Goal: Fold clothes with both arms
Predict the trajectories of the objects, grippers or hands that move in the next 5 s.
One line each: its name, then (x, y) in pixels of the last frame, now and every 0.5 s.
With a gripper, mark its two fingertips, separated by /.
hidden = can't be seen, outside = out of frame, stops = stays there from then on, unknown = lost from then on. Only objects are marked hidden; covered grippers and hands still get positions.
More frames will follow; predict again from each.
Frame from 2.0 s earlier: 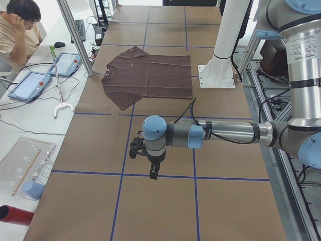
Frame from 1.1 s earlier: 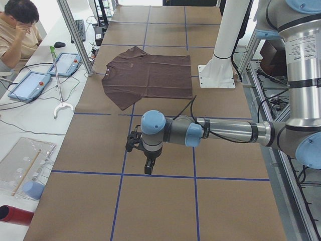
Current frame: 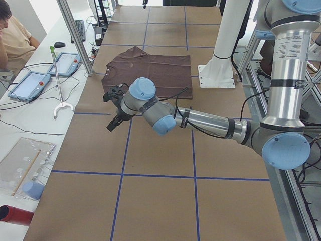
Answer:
robot's left gripper: (111, 128)/(123, 117) (110, 125)/(123, 114) (110, 125)/(123, 114) (110, 126)/(123, 114) (110, 126)/(123, 115) (110, 126)/(123, 115) (110, 126)/(123, 115) (110, 127)/(123, 115) (110, 127)/(123, 116) (110, 127)/(122, 116) (107, 121)/(120, 110)
robot's right gripper: (144, 10)/(143, 7) (133, 26)/(134, 23) (133, 40)/(134, 37) (135, 45)/(136, 42) (135, 48)/(136, 45) (135, 49)/(136, 46) (134, 48)/(134, 48) (131, 48)/(131, 48) (130, 51)/(130, 51) (129, 56)/(129, 55) (128, 58)/(129, 54)

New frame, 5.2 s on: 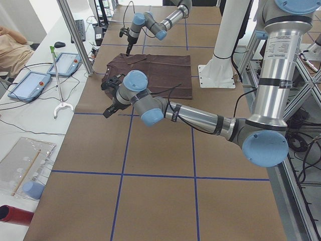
robot's left gripper: (108, 114)/(121, 105) (109, 104)/(118, 95) (110, 103)/(115, 96) (115, 107)/(117, 100) (118, 109)/(120, 104) (120, 110)/(121, 105) (120, 112)/(121, 107) (120, 111)/(121, 106) (121, 110)/(122, 106) (122, 107)/(122, 107) (123, 95)/(123, 95)
robot's right gripper: (127, 56)/(129, 51) (128, 39)/(129, 34) (134, 26)/(134, 22) (136, 24)/(135, 20) stops

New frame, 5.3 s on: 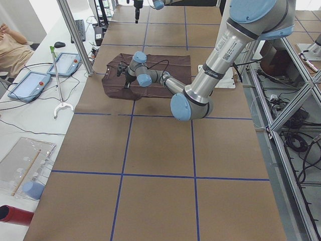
robot's left gripper: (126, 87)/(126, 87) (129, 84)/(129, 83) (129, 85)/(131, 79) (137, 85)/(140, 75) (159, 88)/(161, 77) (178, 97)/(178, 87) (189, 100)/(188, 92) (191, 100)/(190, 94) (190, 96)/(190, 96) (190, 94)/(190, 93) (189, 93)/(189, 92)
robot's right gripper: (136, 24)/(136, 20) (136, 24)/(136, 20) (137, 26)/(137, 22) (147, 33)/(148, 29) (168, 43)/(171, 39) (183, 48)/(185, 45) (184, 48)/(186, 45) (184, 48)/(186, 45) (184, 48)/(186, 45) (185, 50)/(187, 47) (187, 53)/(189, 49)

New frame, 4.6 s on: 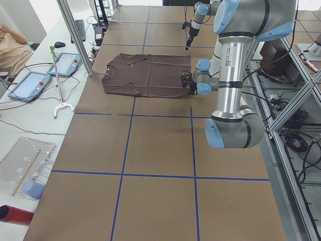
brown T-shirt: (147, 76) (147, 76) (147, 76) (147, 76) (147, 76) (149, 75) (151, 72) (154, 73) (158, 74) (155, 74) (151, 75)
robot's left gripper: (190, 94)/(190, 93) (188, 93)/(188, 92) (187, 92)/(187, 92) (187, 92)/(187, 92) (187, 92)/(187, 92) (186, 92)/(186, 92) (189, 85)/(188, 85) (200, 68)/(200, 68) (185, 65)/(185, 65) (154, 68)/(154, 67) (138, 72)/(138, 72)
robot's right gripper: (186, 50)/(188, 47) (187, 53)/(189, 50) (188, 55)/(189, 52) (188, 58)/(190, 55) (188, 58)/(190, 56) (189, 57)/(189, 57) (190, 50)/(191, 50) (198, 35)/(198, 35) (190, 30)/(190, 30) (175, 35)/(175, 35) (165, 39)/(165, 39)

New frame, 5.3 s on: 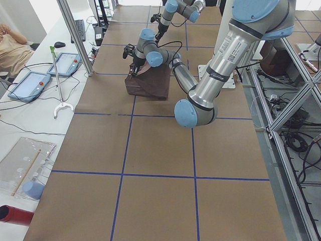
robot's left gripper: (133, 76)/(133, 76) (127, 86)/(127, 86) (126, 90)/(126, 89) (128, 90)/(130, 85) (136, 91)/(141, 81) (154, 97)/(156, 89) (162, 100)/(163, 94) (165, 99)/(165, 94) (165, 99)/(165, 94) (165, 99)/(165, 95) (164, 97)/(164, 97)
robot's right gripper: (156, 43)/(156, 43) (146, 50)/(147, 50) (145, 52)/(145, 52) (144, 52)/(146, 50) (144, 47)/(148, 42) stops

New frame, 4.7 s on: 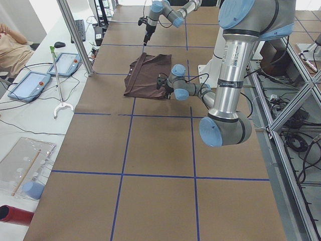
brown T-shirt: (149, 77) (144, 79) (138, 82) (133, 85) (131, 86) stops
robot's left gripper: (165, 99)/(165, 96) (160, 98)/(160, 98) (135, 104)/(135, 104) (110, 103)/(110, 103) (102, 104)/(105, 101) (110, 97)/(116, 88) (115, 96)/(120, 87) stops
robot's right gripper: (145, 46)/(148, 41) (145, 46)/(148, 41) (145, 46)/(148, 41) (146, 45)/(149, 40) (149, 47)/(153, 42) (143, 56)/(147, 51) (138, 65)/(141, 61) (140, 68)/(143, 65) (143, 70)/(146, 67) (143, 70)/(146, 68) (144, 69)/(144, 69)

